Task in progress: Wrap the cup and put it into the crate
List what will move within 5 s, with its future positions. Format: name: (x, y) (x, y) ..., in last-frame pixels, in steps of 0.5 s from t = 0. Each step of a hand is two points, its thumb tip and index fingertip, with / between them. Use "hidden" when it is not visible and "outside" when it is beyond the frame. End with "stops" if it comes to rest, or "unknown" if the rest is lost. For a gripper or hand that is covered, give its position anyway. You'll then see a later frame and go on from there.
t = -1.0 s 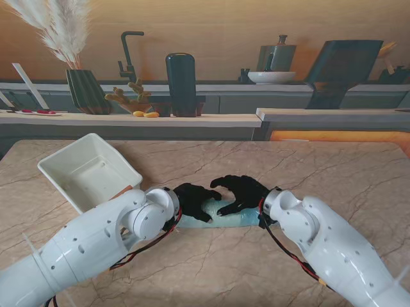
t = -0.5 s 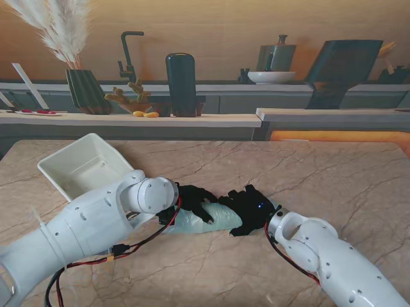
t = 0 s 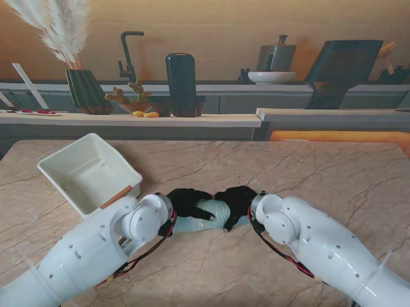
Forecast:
cup wrapped in blue plastic: (213, 215) (214, 216) (218, 219) (222, 224) (221, 223) (216, 220) (208, 209) (175, 179) (110, 151) (95, 160) (95, 167)
left hand: (213, 219)/(213, 199) (210, 229)/(216, 201) (208, 236)/(219, 204) (206, 241)/(221, 208) (208, 241)/(220, 206) (205, 239)/(215, 203) (197, 229)/(208, 191) (166, 199)/(175, 161) (109, 173)/(107, 135) (94, 183)/(92, 145) (93, 191)/(93, 154)
right hand: (225, 230)/(215, 197) (224, 230)/(217, 200) (224, 229)/(220, 204) (226, 226)/(224, 208) (231, 214)/(232, 196) (232, 205)/(235, 180) (241, 204)/(247, 178) (251, 207)/(258, 178) (249, 208)/(257, 182) stops

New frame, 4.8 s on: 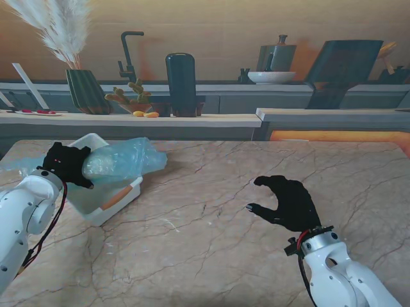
cup wrapped in blue plastic: (94, 164) (97, 173) (99, 175) (100, 177) (99, 178) stops
left hand: (92, 187)/(90, 150) (95, 197)/(99, 161) (98, 200)/(105, 166) (101, 202)/(110, 169) (99, 203)/(108, 172) (98, 198)/(104, 171) (109, 187)/(113, 162) (145, 182)/(144, 157) (165, 207)/(165, 179) (162, 223)/(164, 188) (151, 223)/(151, 185)
right hand: (247, 207)/(254, 183) (248, 205)/(255, 183) (247, 204)/(254, 182) (247, 203)/(254, 181) (246, 202)/(253, 181) (247, 202)/(254, 181) (245, 203)/(251, 182) (239, 205)/(242, 183) (232, 212)/(229, 181) (226, 230)/(214, 187) (225, 233)/(211, 189)

